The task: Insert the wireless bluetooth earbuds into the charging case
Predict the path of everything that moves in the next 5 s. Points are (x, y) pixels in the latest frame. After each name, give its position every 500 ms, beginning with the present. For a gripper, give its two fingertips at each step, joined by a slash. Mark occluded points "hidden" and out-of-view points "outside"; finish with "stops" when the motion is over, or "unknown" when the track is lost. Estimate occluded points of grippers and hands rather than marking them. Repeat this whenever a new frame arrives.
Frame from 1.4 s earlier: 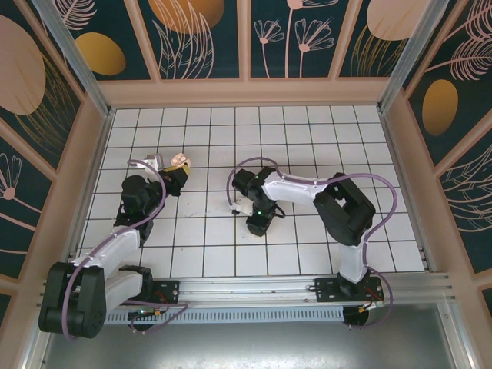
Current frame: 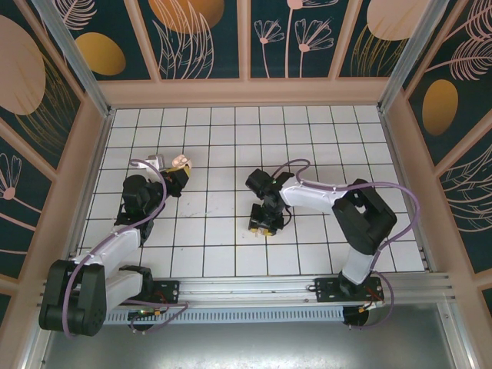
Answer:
pink charging case: (181, 163) (184, 164) (186, 164) (196, 168) (222, 177) (229, 175) (229, 173) stops
robot's left gripper: (183, 168)/(186, 168) (183, 168)/(186, 168) (183, 168)/(186, 168) (196, 172)/(199, 173) (223, 184)/(226, 187) (228, 179)/(231, 183) stops
robot's right gripper: (255, 231)/(264, 233) (255, 231)/(262, 233) (257, 230)/(262, 232) (253, 202)/(257, 203) (243, 175)/(247, 174) (231, 176)/(235, 175) (226, 173)/(230, 172) stops

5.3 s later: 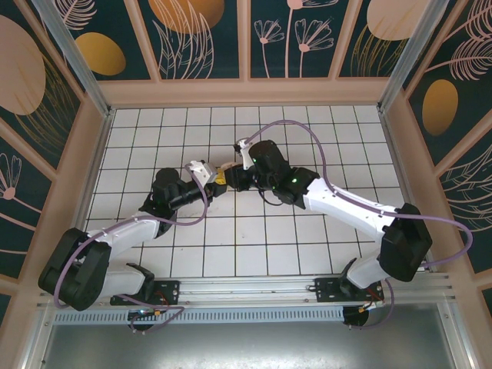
pink charging case: (229, 169) (230, 169) (231, 171) (233, 173) (235, 176) (235, 175) (238, 173) (245, 174) (246, 181) stops
robot's left gripper: (228, 175)/(231, 178) (228, 174)/(231, 177) (229, 175)/(231, 179) (230, 176)/(232, 180) (234, 181)/(236, 185) (234, 179)/(236, 183) (237, 168)/(239, 172) (242, 180)/(245, 180) (234, 185)/(244, 184) (170, 153)/(195, 147) (123, 182)/(150, 170)
robot's right gripper: (226, 173)/(231, 172) (228, 172)/(232, 171) (228, 173)/(234, 173) (228, 167)/(237, 166) (235, 159)/(244, 158) (230, 165)/(237, 164) (248, 173)/(254, 173) (275, 168)/(283, 172) (286, 169)/(297, 174) (335, 168)/(358, 179) (341, 173)/(365, 182)

